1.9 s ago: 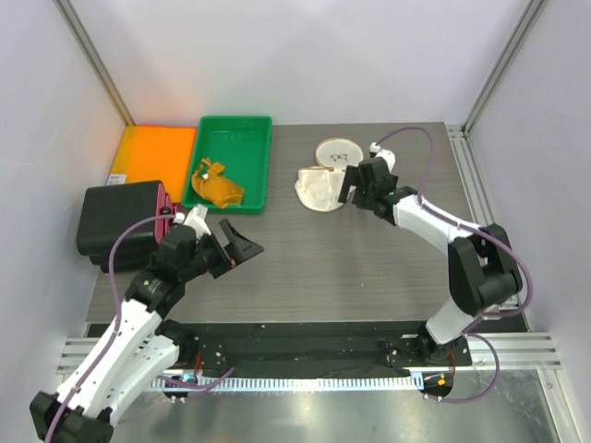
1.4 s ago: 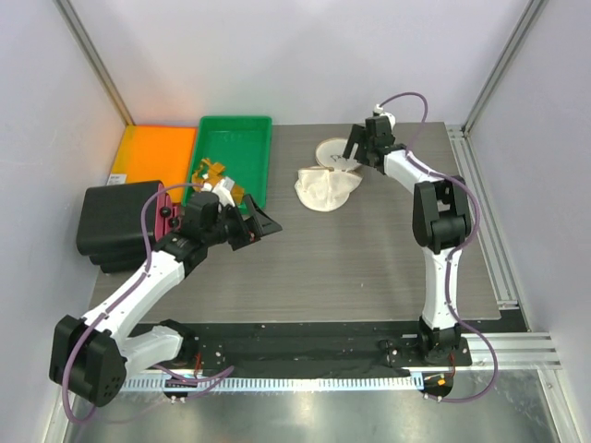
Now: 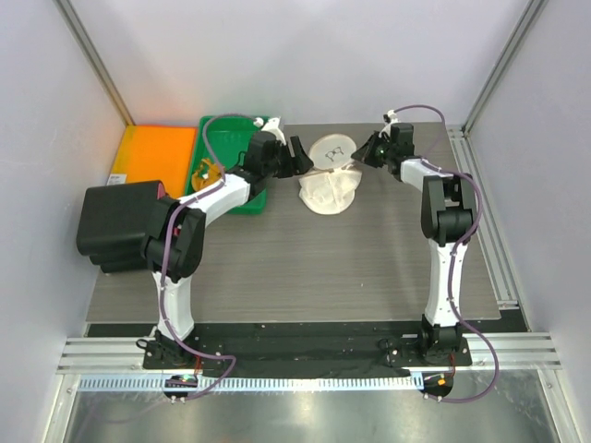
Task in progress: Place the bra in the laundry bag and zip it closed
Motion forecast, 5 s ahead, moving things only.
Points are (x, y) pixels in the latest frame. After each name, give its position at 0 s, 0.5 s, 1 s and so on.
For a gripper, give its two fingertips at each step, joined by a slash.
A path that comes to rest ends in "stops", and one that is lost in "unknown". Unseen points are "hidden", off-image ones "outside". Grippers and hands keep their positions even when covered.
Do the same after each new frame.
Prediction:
white mesh laundry bag with round lid: (331, 174) (328, 174) (328, 174) (327, 171) (325, 172) (325, 173) (325, 176) (325, 178) (326, 176) (330, 170) (338, 161)
robot's left gripper: (295, 166)/(313, 163) (296, 158)/(318, 158) (299, 154)/(318, 154) (298, 156)/(314, 154) (310, 156)/(314, 156) (323, 155)/(323, 155) (320, 160)/(320, 160) (322, 162)/(323, 162) (290, 153)/(310, 158) (297, 151)/(313, 150) (291, 174)/(305, 173)
robot's right gripper: (352, 156)/(352, 156) (345, 147)/(345, 147) (345, 148)/(345, 148) (344, 146)/(344, 146) (343, 148)/(343, 148) (330, 152)/(343, 158) (345, 131)/(368, 144) (317, 143)/(335, 151) (342, 153)/(342, 153) (353, 153)/(353, 153) (364, 145)/(364, 145)

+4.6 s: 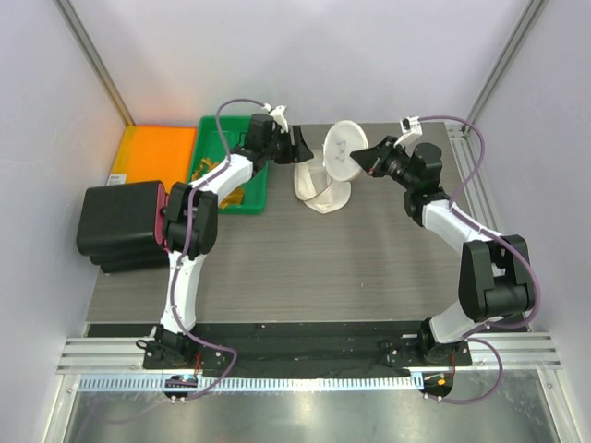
orange bra: (216, 186) (216, 186) (216, 186) (216, 186) (216, 186) (216, 186) (216, 185) (216, 184) (215, 182) (219, 171) (224, 166)
white mesh laundry bag with round lid: (331, 169) (339, 159) (342, 160) (344, 161) (346, 178) (352, 187) stops
robot's left gripper: (298, 156)/(312, 155) (291, 174)/(304, 173) (294, 167)/(305, 166) (300, 172)/(300, 172) (310, 157)/(310, 157) (296, 172)/(311, 173) (207, 164)/(236, 154) (156, 178)/(184, 157) stops
robot's right gripper: (353, 153)/(353, 153) (364, 145)/(364, 145) (366, 144)/(366, 144) (372, 145)/(373, 145) (381, 179)/(382, 180) (397, 174)/(418, 190) (332, 169)/(362, 170) (218, 202)/(239, 187) (210, 197)/(234, 186) (218, 181)/(243, 179) (230, 180)/(231, 180)

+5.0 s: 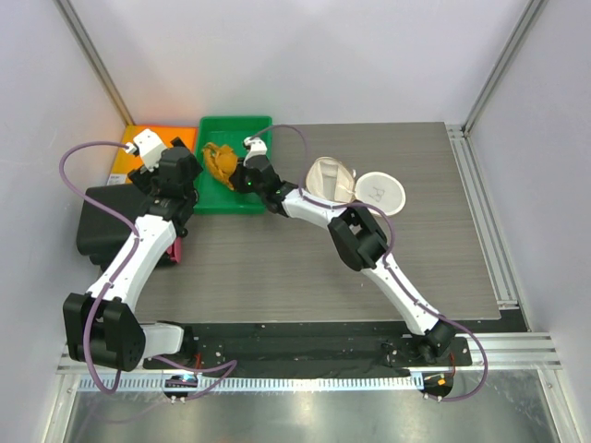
orange bra: (223, 166) (238, 164) (279, 257) (297, 257) (303, 247) (303, 246) (302, 244) (301, 266) (293, 283) (286, 285) (284, 285)
robot's left gripper: (153, 182)/(181, 160) (156, 181)/(184, 160) (169, 174)/(197, 156) (249, 168)/(266, 164) (308, 201)/(317, 202) (310, 216)/(312, 216) (301, 212)/(301, 212) (320, 245)/(320, 245) (306, 256)/(306, 256) (279, 270)/(287, 270) (242, 273)/(271, 267)
robot's right gripper: (229, 180)/(231, 180) (241, 162)/(242, 162) (291, 257)/(292, 256) (315, 255)/(316, 254) (317, 246)/(318, 245) (315, 251)/(316, 250) (312, 252)/(337, 235) (340, 238)/(368, 229) (334, 273)/(363, 268) (298, 285)/(323, 278) (293, 282)/(317, 275)

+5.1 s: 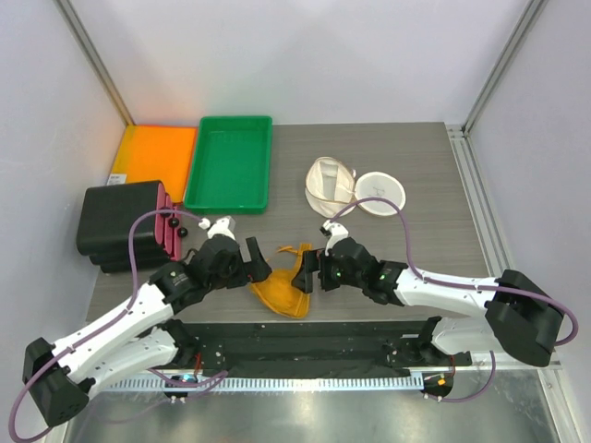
orange bra: (284, 285) (286, 284) (285, 283) (285, 283) (285, 282) (285, 282) (286, 280) (292, 263) (294, 268) (293, 277) (292, 280)
robot's left gripper: (241, 275)/(270, 269) (239, 293)/(263, 282) (246, 293)/(269, 281) (245, 294)/(267, 283) (244, 296)/(268, 285) (247, 297)/(269, 285) (247, 299)/(269, 288) (254, 297)/(275, 285) (265, 290)/(281, 281) (263, 280)/(277, 273) (253, 281)/(275, 271)
robot's right gripper: (293, 281)/(318, 275) (307, 254)/(322, 255) (297, 253)/(304, 253) (303, 254)/(303, 254) (295, 245)/(303, 244) (290, 246)/(302, 242) (299, 243)/(299, 243) (308, 217)/(308, 217) (303, 234)/(303, 234) (286, 260)/(286, 260) (290, 273)/(291, 273)

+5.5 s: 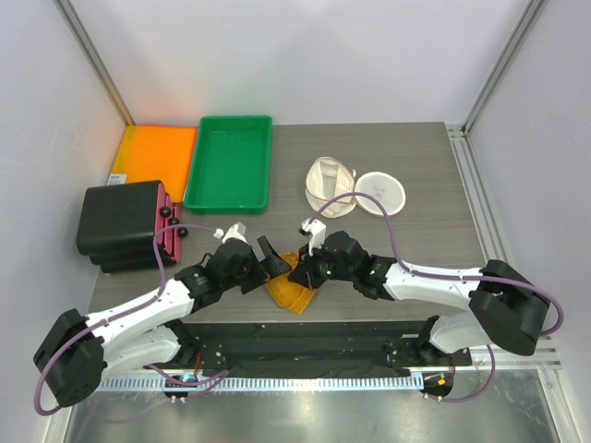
orange bra: (292, 282) (294, 284) (298, 284) (299, 283) (299, 283) (299, 283) (299, 283) (297, 279) (306, 261) (354, 216) (363, 180)
robot's left gripper: (266, 279)/(289, 266) (270, 281)/(292, 268) (275, 282)/(291, 273) (276, 281)/(290, 274) (275, 282)/(289, 275) (276, 280)/(288, 274) (276, 281)/(288, 275) (271, 282)/(288, 274) (262, 249)/(286, 244) (290, 184)/(313, 182) (297, 168)/(310, 166)
robot's right gripper: (289, 277)/(289, 277) (286, 281)/(287, 280) (286, 286)/(292, 281) (321, 249)/(343, 248) (309, 266)/(321, 268) (298, 274)/(307, 275) (297, 272)/(303, 275) (299, 273)/(300, 273) (307, 257)/(307, 257) (360, 211)/(360, 211) (370, 173)/(371, 174)

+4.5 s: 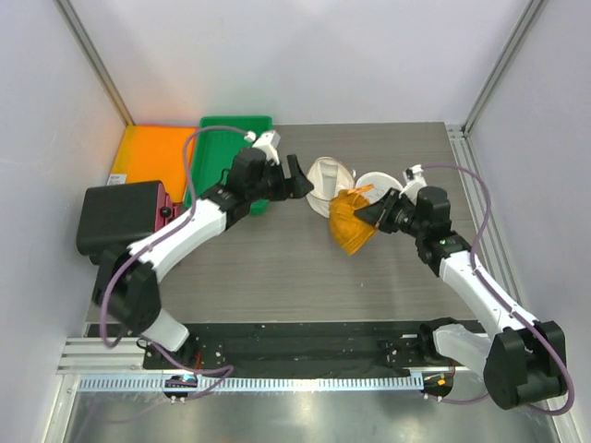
orange bra: (353, 220) (364, 181) (356, 170) (337, 171) (334, 186) (333, 191) (335, 182) (331, 181) (334, 184) stops
white mesh laundry bag with round lid: (355, 189) (355, 189) (355, 189) (355, 191) (354, 193) (351, 195) (349, 185) (341, 180) stops
robot's left gripper: (288, 188)/(311, 186) (296, 167)/(309, 165) (307, 179)/(311, 178) (311, 185)/(311, 185) (313, 184)/(313, 184) (326, 185)/(326, 185) (327, 188)/(327, 188) (337, 184)/(337, 184) (331, 186)/(331, 186) (324, 188)/(324, 188) (323, 190)/(323, 190)
robot's right gripper: (356, 213)/(357, 213) (370, 175)/(371, 176) (361, 162)/(362, 163) (341, 162)/(342, 163) (339, 179)/(340, 179) (336, 186)/(337, 186) (335, 174)/(336, 175) (327, 176)/(328, 176) (330, 182)/(337, 187) (342, 176)/(364, 184) (385, 173)/(404, 185)

